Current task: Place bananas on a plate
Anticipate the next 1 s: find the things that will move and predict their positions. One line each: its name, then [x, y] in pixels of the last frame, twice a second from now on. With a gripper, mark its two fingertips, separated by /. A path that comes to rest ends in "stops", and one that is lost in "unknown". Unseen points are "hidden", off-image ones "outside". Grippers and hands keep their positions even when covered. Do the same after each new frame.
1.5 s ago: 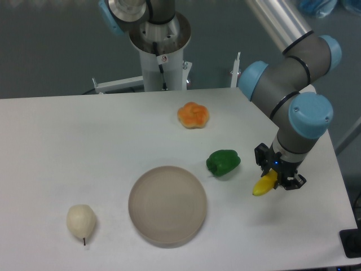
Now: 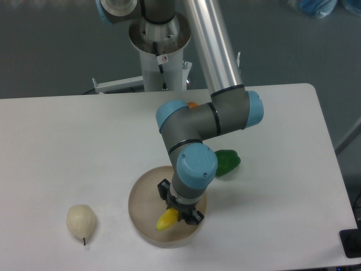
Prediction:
robot gripper: [169, 209]/[181, 219] [161, 207]/[179, 222] [165, 202]/[191, 224]

